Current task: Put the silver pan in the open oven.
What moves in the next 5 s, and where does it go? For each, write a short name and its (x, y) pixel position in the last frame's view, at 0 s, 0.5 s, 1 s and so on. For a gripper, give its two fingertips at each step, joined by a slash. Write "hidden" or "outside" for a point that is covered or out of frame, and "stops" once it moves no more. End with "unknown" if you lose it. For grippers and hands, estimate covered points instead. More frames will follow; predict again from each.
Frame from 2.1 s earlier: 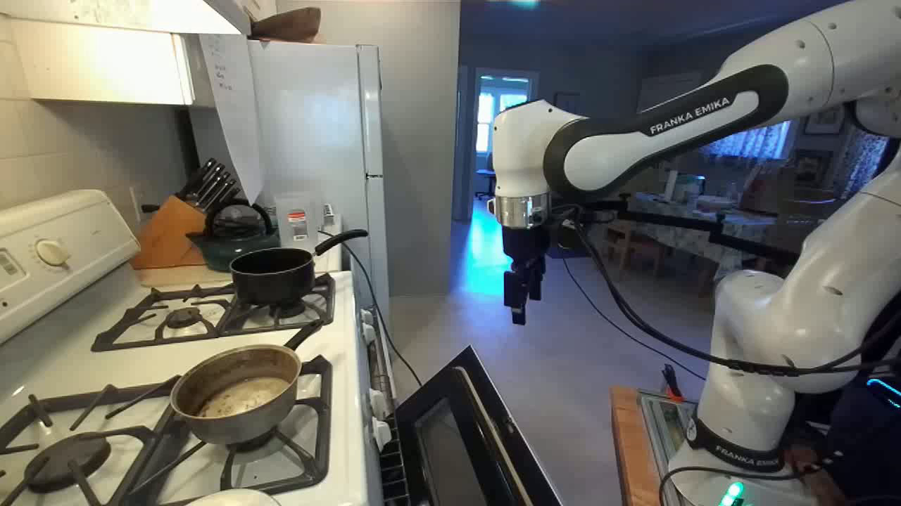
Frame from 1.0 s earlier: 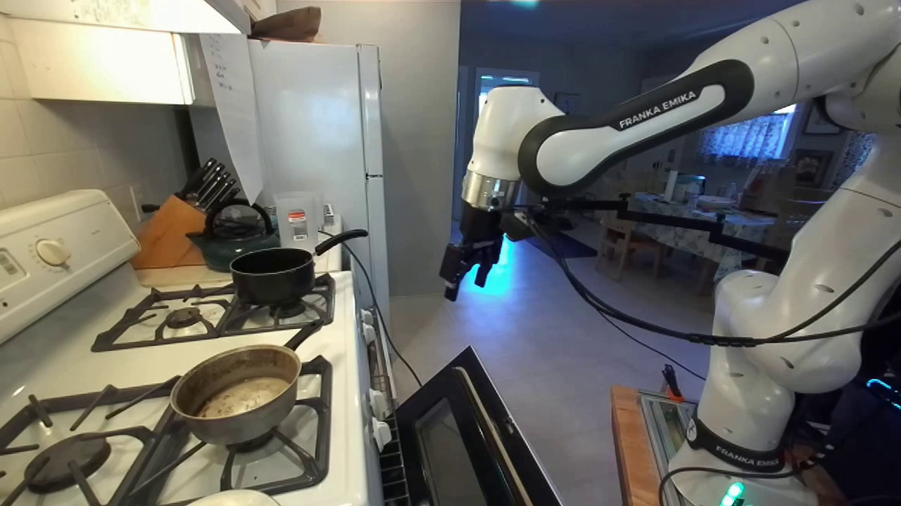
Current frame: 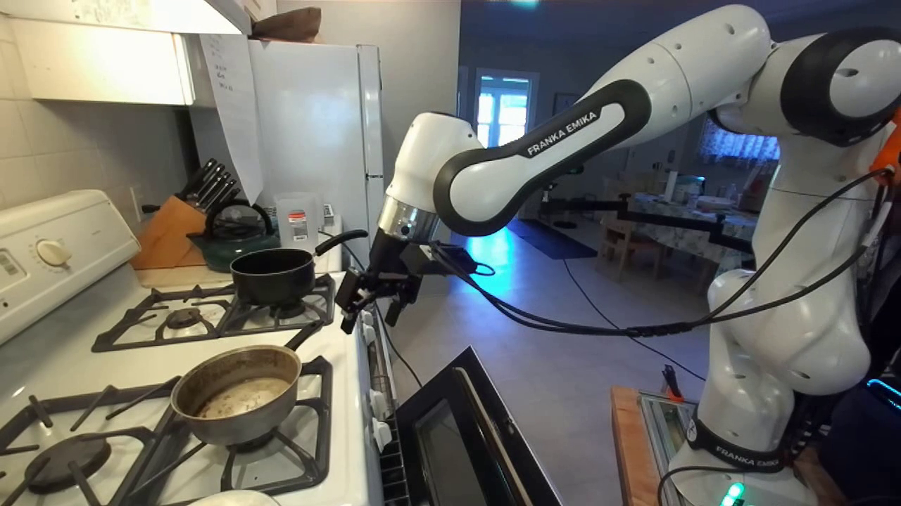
silver pan: (238, 392) (238, 392) (238, 392) (241, 393) (247, 394) (266, 389) (293, 378) (321, 368) (360, 364) (404, 367) (439, 374)
gripper: (388, 321)/(348, 328) (358, 327)/(312, 330) (340, 336)/(292, 340) (335, 356)/(291, 364) (314, 366)/(295, 369) (309, 362)/(306, 362) (330, 348)/(327, 349) (359, 336)/(357, 337) (392, 331)/(390, 332) (429, 332)/(427, 333) (456, 344)/(454, 345)

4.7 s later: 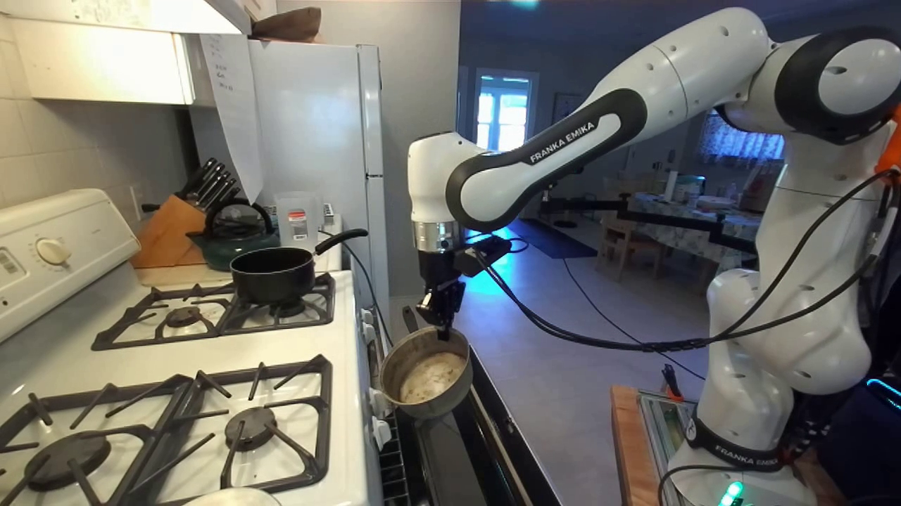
silver pan: (425, 370) (450, 378) (466, 375) (463, 378) (463, 379) (460, 386) (447, 395) (433, 405) (421, 418) (411, 433) (402, 440)
gripper: (445, 336)/(444, 337) (465, 347)/(464, 348) (479, 346)/(478, 347) (478, 349)/(476, 350) (478, 349)/(476, 350) (477, 357)/(476, 358) (462, 364)/(461, 366) (448, 376)/(446, 377) (436, 390)/(434, 392) (422, 403)/(421, 404) (412, 409)/(411, 410)

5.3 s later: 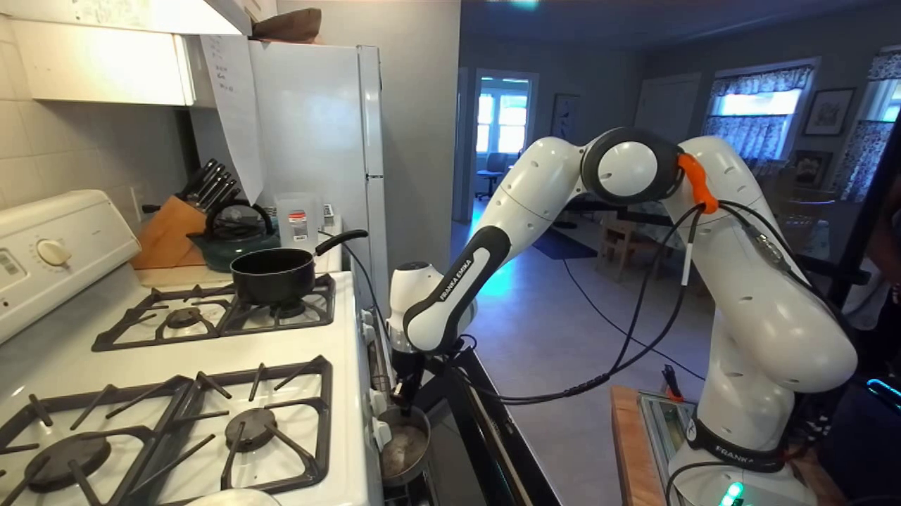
silver pan: (398, 443) (392, 446) (387, 451) (382, 455) (377, 459) (374, 463) (373, 466) (374, 469) stops
gripper: (408, 411)/(407, 413) (402, 413)/(401, 414) (396, 419)/(395, 420) (394, 424)/(393, 426) (389, 426)/(388, 427) (386, 429)/(385, 431) (386, 431)/(385, 433) (385, 432)/(384, 434) (388, 430)/(385, 433) (394, 420)/(381, 436) (401, 406)/(381, 429)

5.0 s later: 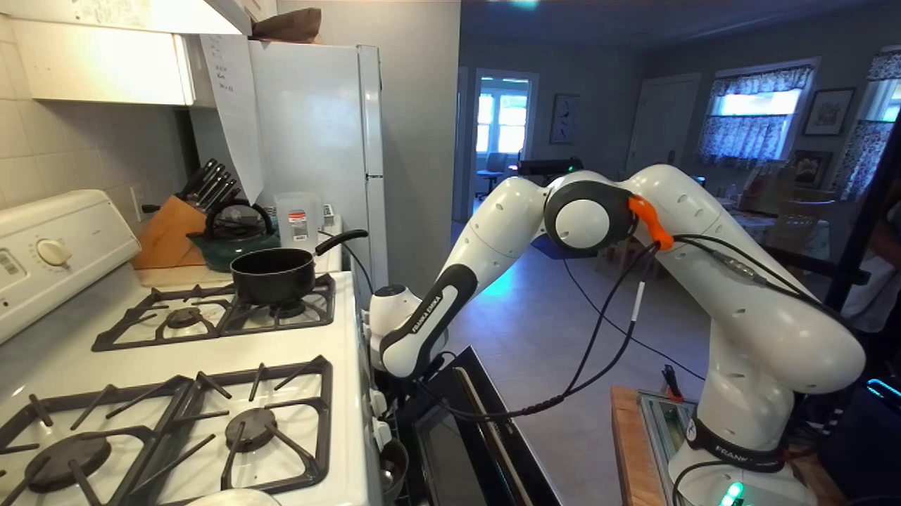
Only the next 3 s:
gripper: (401, 406)/(381, 429) (430, 390)/(411, 415) (443, 384)/(429, 411) (460, 377)/(454, 403) (469, 359)/(469, 385) (467, 345)/(471, 370) (465, 338)/(471, 363)

